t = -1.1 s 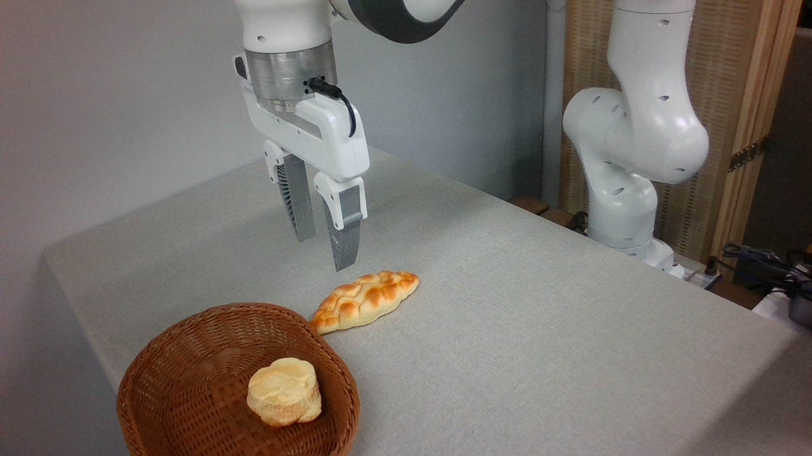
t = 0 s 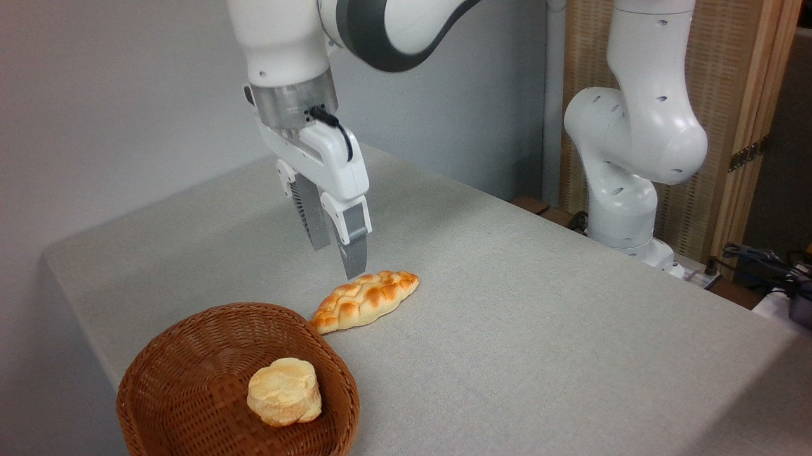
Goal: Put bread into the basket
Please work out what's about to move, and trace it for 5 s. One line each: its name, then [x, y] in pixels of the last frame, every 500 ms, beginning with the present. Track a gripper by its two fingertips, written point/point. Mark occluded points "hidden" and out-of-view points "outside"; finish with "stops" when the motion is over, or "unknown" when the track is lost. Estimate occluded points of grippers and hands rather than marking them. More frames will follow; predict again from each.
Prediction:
long braided bread: [364, 300] [364, 300] [364, 300] [364, 298] [363, 296] [363, 294] [323, 259] [248, 270] [227, 316] [231, 339] [236, 368]
robot gripper: [321, 247]/[357, 276] [335, 264]/[368, 293] [349, 282]/[378, 310] [353, 285]/[379, 309] [356, 285]/[376, 304] [359, 285]/[374, 299] [322, 249]/[336, 264] [251, 254]/[271, 278] [227, 294]/[256, 328] [224, 298]/[258, 337] [229, 263]/[267, 302]

